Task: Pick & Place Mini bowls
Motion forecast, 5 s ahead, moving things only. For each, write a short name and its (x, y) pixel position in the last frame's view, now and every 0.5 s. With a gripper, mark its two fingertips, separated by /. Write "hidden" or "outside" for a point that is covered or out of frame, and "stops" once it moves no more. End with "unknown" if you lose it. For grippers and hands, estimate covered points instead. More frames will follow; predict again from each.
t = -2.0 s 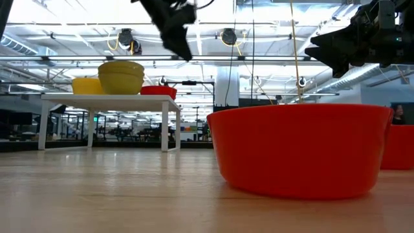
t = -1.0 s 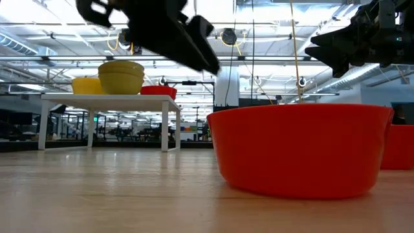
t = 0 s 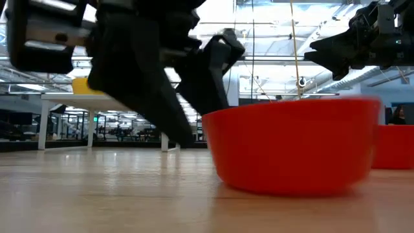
red mini bowl: (292, 146) (259, 135) (233, 79) (180, 47) (166, 70) (159, 82) (157, 87) (156, 92) stops
robot's left gripper: (229, 134)/(192, 143) (230, 144)/(228, 146) (243, 65)/(243, 65) (184, 45)/(184, 45) (169, 68)/(170, 68) (166, 80)/(167, 80) (165, 81)/(166, 81) (184, 65)/(188, 64) (235, 74)/(234, 75) (275, 69)/(274, 71) (328, 80)/(332, 84)

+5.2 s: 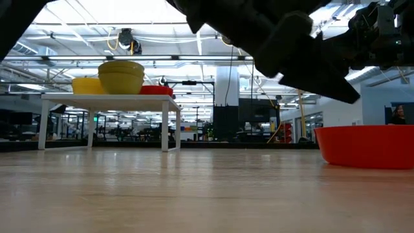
red mini bowl: (376, 147) (376, 147) (376, 147) (376, 147) (376, 147) (376, 147) (376, 147) (329, 146) (278, 98) (227, 51) (194, 22)
robot's left gripper: (347, 91)/(354, 96) (345, 103)/(352, 109) (268, 49)/(267, 43) (151, 42)/(144, 35) (100, 39)/(99, 32) (88, 53)/(87, 49) (88, 53)/(86, 49) (93, 52)/(91, 49) (156, 15)/(149, 1) outside outside
robot's right gripper: (313, 50)/(309, 58) (313, 49)/(309, 57) (313, 49)/(309, 57) (317, 19)/(312, 31) (291, 45)/(292, 57) (336, 73)/(333, 90) (338, 107)/(331, 120) (318, 121)/(314, 122) (247, 20)/(247, 20) outside outside

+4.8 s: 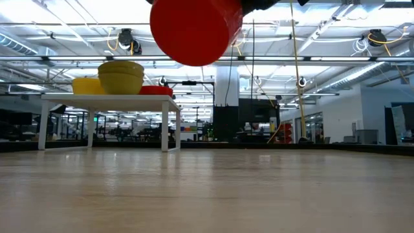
red mini bowl: (196, 23) (188, 20) (186, 34) (182, 59) (171, 67) (160, 76) (156, 79) stops
robot's left gripper: outside outside (180, 9)/(179, 9) (191, 53)/(191, 53) (170, 66)/(171, 66) (166, 74)/(166, 74) (164, 75)/(165, 75) (163, 76)/(165, 76) (159, 49)/(164, 49) (105, 5)/outside (85, 13)/outside
robot's right gripper: outside outside outside outside outside/(311, 4) (315, 14)/(308, 20) (313, 15)/(308, 22) (320, 13)/(315, 20) (318, 25)/(312, 32) stops

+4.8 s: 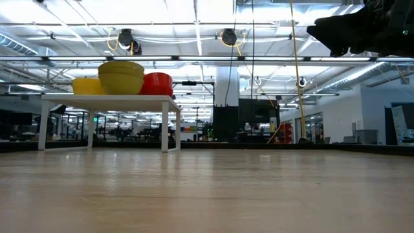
robot's left gripper: outside (103, 20)/(103, 7) (120, 49)/(120, 37) (119, 57)/(117, 44) (118, 66)/(119, 56) (117, 74)/(119, 65) stops

